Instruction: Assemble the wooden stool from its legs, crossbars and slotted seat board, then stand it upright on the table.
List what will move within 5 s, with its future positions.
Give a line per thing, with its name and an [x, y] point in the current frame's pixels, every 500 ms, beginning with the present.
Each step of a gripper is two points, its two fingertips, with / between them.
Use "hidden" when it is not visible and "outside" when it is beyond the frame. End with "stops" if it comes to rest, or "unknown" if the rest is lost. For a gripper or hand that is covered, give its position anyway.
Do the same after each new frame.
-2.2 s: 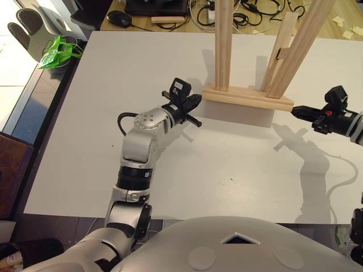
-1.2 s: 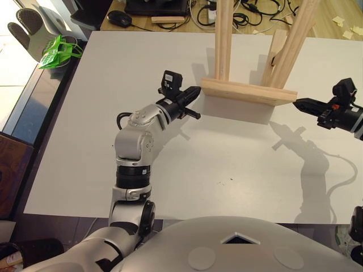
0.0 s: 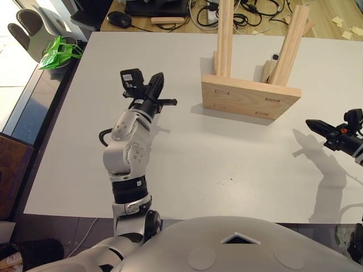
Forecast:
wooden stool: [254, 70] [254, 70] [254, 70] [254, 70] [254, 70] [255, 71] [255, 71] [253, 61] [251, 52] [243, 49] [227, 56]
left gripper: [161, 73]/[163, 73] [186, 90]/[187, 91] [200, 101]/[202, 102] [201, 102]/[203, 104] [201, 103]/[203, 105] [202, 105]/[204, 107] [202, 105]/[203, 107] [197, 95]/[199, 97] [193, 86]/[194, 88] [196, 73]/[197, 75] [210, 56]/[212, 58]
right gripper: [305, 122]/[306, 120] [296, 116]/[297, 114] [289, 114]/[290, 112] [284, 116]/[285, 114] [279, 119]/[279, 117] [278, 120]/[279, 118] [280, 118]/[280, 116] [282, 109]/[282, 107] [284, 100]/[285, 97] [283, 88]/[284, 86] [278, 73]/[279, 70]

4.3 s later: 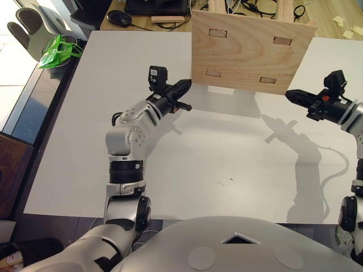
wooden stool: [250, 46] [233, 53] [217, 60] [211, 62] [211, 62] [215, 63] [223, 66] [237, 74] [238, 74] [245, 77] [264, 86]
left gripper: [191, 80]/[192, 82] [205, 63]/[206, 65] [218, 46]/[220, 48] [206, 29]/[208, 31] [168, 22]/[170, 23] [165, 32]/[168, 32] [194, 47]/[196, 49] [210, 47]/[212, 48] [164, 19]/[167, 19] [188, 56]/[190, 57] [212, 78]/[214, 80]
right gripper: [285, 95]/[286, 92] [280, 79]/[281, 76] [274, 63]/[275, 61] [272, 58]/[273, 55] [268, 63]/[270, 60] [266, 66]/[267, 63] [266, 66]/[267, 63] [270, 63]/[272, 60] [272, 63]/[273, 60] [279, 66]/[281, 63] [304, 87]/[305, 84]

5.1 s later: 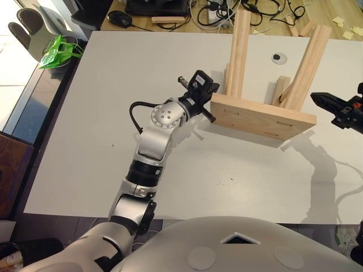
left gripper: [218, 83]/[220, 85] [184, 83]/[185, 85] [192, 118]/[194, 120] [205, 122]/[206, 124] [209, 124]/[210, 126] [213, 124]/[214, 126] stops
right gripper: [310, 96]/[311, 93] [310, 130]/[310, 128] [297, 144]/[297, 142] [299, 141]/[299, 138] [301, 139]/[302, 137] [302, 138]/[302, 136] [299, 139]/[299, 137] [294, 140]/[295, 138] [293, 140]/[293, 138] [292, 140]/[292, 137] [294, 139]/[295, 137]

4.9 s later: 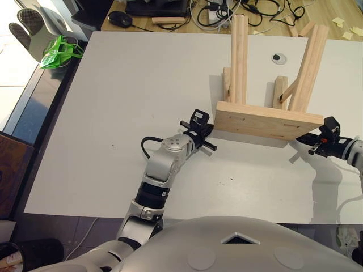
wooden stool: [270, 90] [267, 91] [267, 91] [270, 93] [275, 96] [276, 97] [275, 97] [270, 92] [265, 82] [262, 71] [261, 62]
left gripper: [213, 124]/[214, 126] [209, 122]/[210, 124] [209, 120]/[210, 122] [212, 121]/[213, 123] [215, 121]/[216, 123] [216, 120]/[217, 122] [214, 120]/[216, 122] [210, 118]/[212, 120] [206, 110]/[207, 112] [203, 98]/[204, 101] [201, 88]/[202, 91]
right gripper: [295, 138]/[296, 136] [293, 142]/[293, 139] [293, 142]/[293, 139] [295, 144]/[295, 142] [296, 148]/[297, 145] [297, 149]/[298, 147] [296, 149]/[297, 147] [294, 146]/[294, 143] [295, 133]/[296, 130] [298, 118]/[299, 115] [301, 107]/[302, 104]

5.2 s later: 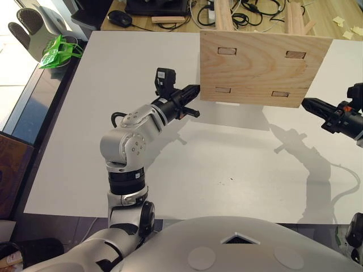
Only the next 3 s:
wooden stool: [260, 58] [260, 51] [260, 43] [259, 39] [257, 46] [254, 57] [252, 58]
left gripper: [200, 85]/[201, 87] [199, 78]/[200, 80] [196, 67]/[197, 69] [196, 58]/[197, 60] [195, 49]/[197, 51] [189, 56]/[190, 58] [174, 86]/[176, 87]
right gripper: [302, 103]/[303, 100] [306, 92]/[307, 90] [309, 83]/[310, 79] [314, 74]/[316, 70] [319, 64]/[321, 61] [319, 70]/[321, 68] [312, 95]/[314, 94]

